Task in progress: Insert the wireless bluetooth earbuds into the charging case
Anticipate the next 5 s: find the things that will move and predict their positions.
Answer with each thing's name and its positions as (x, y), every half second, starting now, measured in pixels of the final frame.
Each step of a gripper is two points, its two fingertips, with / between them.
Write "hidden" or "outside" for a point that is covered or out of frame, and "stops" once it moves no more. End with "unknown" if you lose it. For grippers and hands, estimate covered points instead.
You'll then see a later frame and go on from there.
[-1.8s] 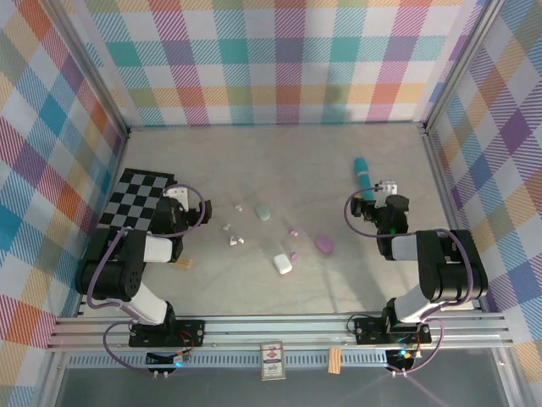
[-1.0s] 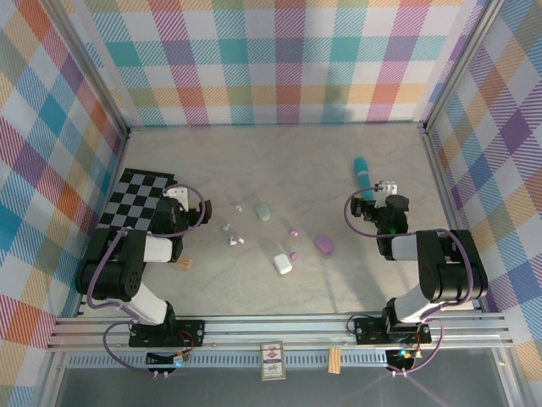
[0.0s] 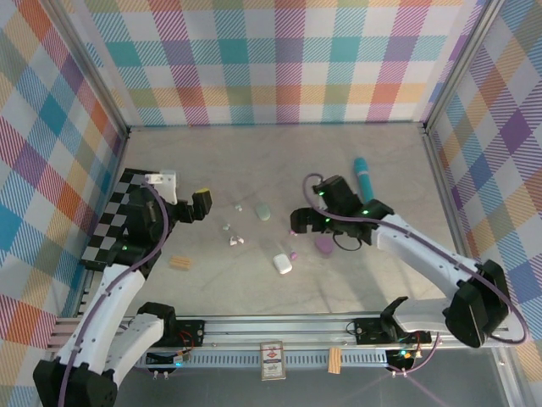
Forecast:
white charging case: (282, 264) (282, 264) (282, 264) (282, 264) (282, 259) (285, 229) (283, 208) (281, 203) (283, 203) (276, 207) (272, 214)
robot's left gripper: (175, 188)/(206, 191) (171, 203)/(203, 207) (169, 208)/(201, 212) (169, 210)/(201, 214) (170, 208)/(202, 212) (218, 204)/(245, 212) (263, 205)/(284, 220) (276, 202)/(287, 210) (281, 203)/(286, 207) (265, 203)/(267, 208) (272, 215)/(272, 220)
robot's right gripper: (297, 221)/(325, 219) (268, 260)/(291, 252) (274, 260)/(291, 253) (274, 263)/(288, 258) (274, 260)/(286, 256) (280, 215)/(291, 218) (282, 196)/(290, 204) (280, 191)/(286, 200) (280, 191)/(290, 204) (292, 207)/(307, 189) (281, 217)/(280, 198)

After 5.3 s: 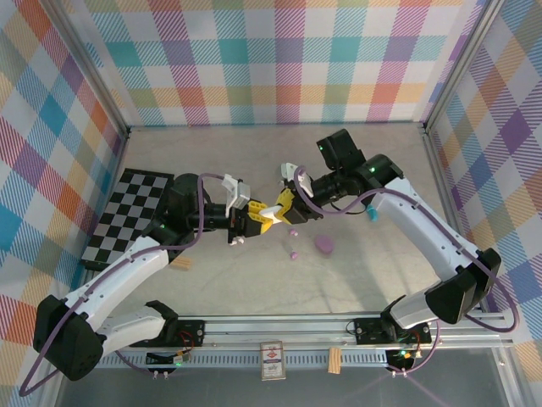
white charging case: (272, 213) (275, 205) (274, 204) (274, 204) (271, 209) (266, 212) (262, 209) (238, 195) (214, 181) (191, 167) (193, 169)
robot's left gripper: (272, 215)/(272, 221) (269, 205)/(271, 219) (271, 204)/(273, 216) (275, 207)/(276, 213) (271, 212)/(272, 218) (264, 214)/(265, 220) (263, 214)/(264, 219) (250, 206)/(252, 211) (203, 175)/(208, 177) (194, 174)/(198, 176) (196, 177)/(201, 179)
robot's right gripper: (278, 216)/(277, 208) (283, 207)/(282, 201) (281, 206)/(280, 200) (281, 206)/(280, 200) (279, 202)/(284, 176) (274, 213)/(281, 185) (270, 207)/(280, 180) (275, 180)/(296, 165) (243, 233)/(263, 224) (237, 239)/(247, 233) (239, 241)/(247, 236)

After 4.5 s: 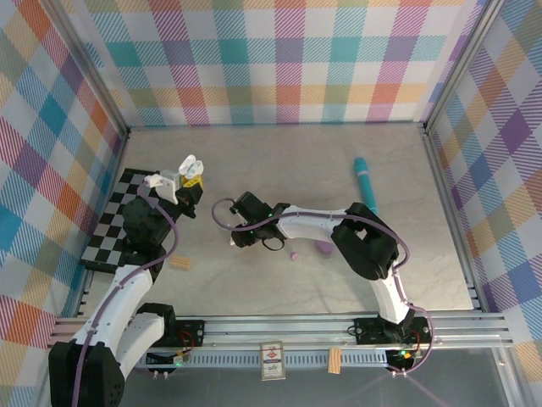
robot's right gripper: (237, 239)/(247, 233) (239, 241)/(247, 236) (255, 243)/(260, 238) (272, 241)/(281, 231) (240, 235)/(252, 227) (253, 237)/(260, 233) (245, 238)/(259, 230) (243, 239)/(256, 232) (246, 243)/(256, 237) (239, 239)/(249, 232) (247, 241)/(253, 234)

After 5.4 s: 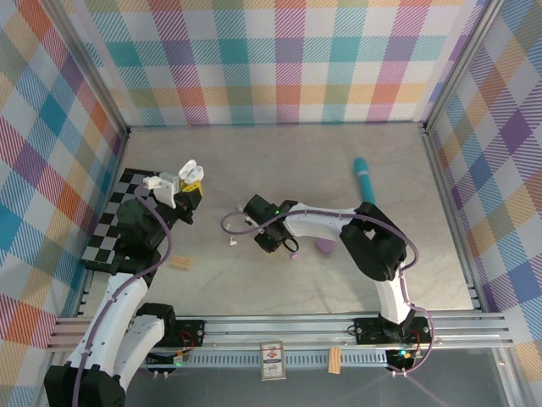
white charging case: (191, 172) (191, 172) (175, 180) (178, 183) (183, 185) (182, 187) (180, 187) (182, 187) (188, 188) (205, 184) (232, 187)
robot's left gripper: (193, 180)/(198, 182) (192, 180)/(197, 182) (178, 187)/(183, 189) (181, 191)/(186, 193) (185, 192)/(190, 194) (184, 195)/(189, 197) (183, 195)/(188, 197) (183, 195)/(188, 197) (189, 195)/(194, 198) (209, 192)/(213, 195) (238, 196)/(242, 199)
robot's right gripper: (268, 243)/(274, 237) (268, 240)/(282, 230) (252, 236)/(261, 228) (260, 242)/(265, 238) (267, 247)/(276, 240) (259, 240)/(268, 232) (265, 248)/(272, 241) (269, 248)/(273, 243) (268, 245)/(273, 242) (268, 208)/(273, 206) (255, 181)/(259, 179)

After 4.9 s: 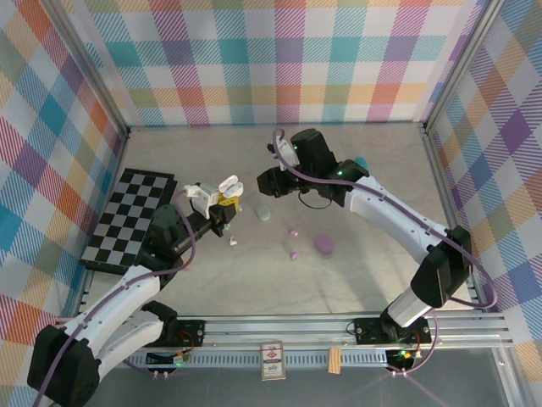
white charging case: (231, 187) (237, 187) (244, 187) (245, 186) (245, 185) (245, 184) (244, 183) stops
robot's left gripper: (233, 195)/(237, 198) (245, 199)/(249, 202) (246, 195)/(250, 198) (246, 196)/(250, 199) (247, 192)/(251, 195) (247, 192)/(251, 195) (247, 191)/(251, 195) (248, 190)/(251, 194) stops
robot's right gripper: (257, 184)/(262, 182) (252, 177)/(256, 175) (251, 179)/(255, 178) (251, 183)/(255, 182) (251, 180)/(263, 175) (263, 173)/(271, 172) (253, 182)/(260, 180) (249, 186)/(261, 181) (258, 182)/(271, 177) (255, 185)/(268, 180) (254, 188)/(269, 181)

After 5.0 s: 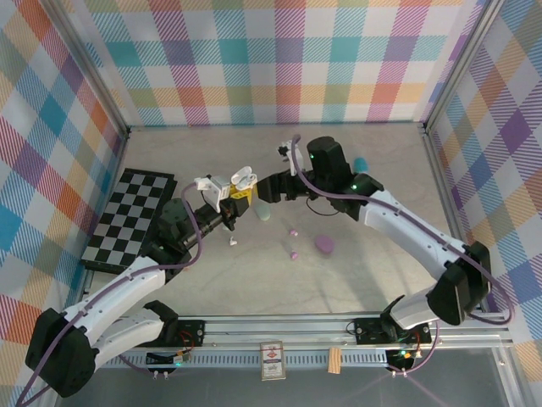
white charging case: (244, 179) (235, 180) (186, 165) (166, 157) (173, 158) (182, 161) (185, 162) (187, 163) stops
white earbud: (248, 180) (240, 181) (191, 164) (171, 156) (177, 158) (187, 161) (190, 162) (192, 163) stops
white earbud: (233, 241) (233, 241) hidden hidden hidden hidden (278, 248) stops
robot's left gripper: (247, 187)/(250, 190) (237, 188)/(241, 191) (190, 169)/(195, 171) (164, 164)/(170, 164) (177, 168)/(183, 169) (185, 170)/(190, 172) (188, 171)/(192, 173) (191, 172)/(195, 174) stops
robot's right gripper: (255, 188)/(270, 181) (267, 192)/(286, 189) (232, 239)/(249, 230) (227, 240)/(237, 232) (240, 243)/(246, 238) (278, 252)/(284, 245) (270, 250)/(282, 236) (271, 239)/(284, 238) (276, 246)/(286, 246) (277, 246)/(284, 246) (276, 238)/(285, 236)

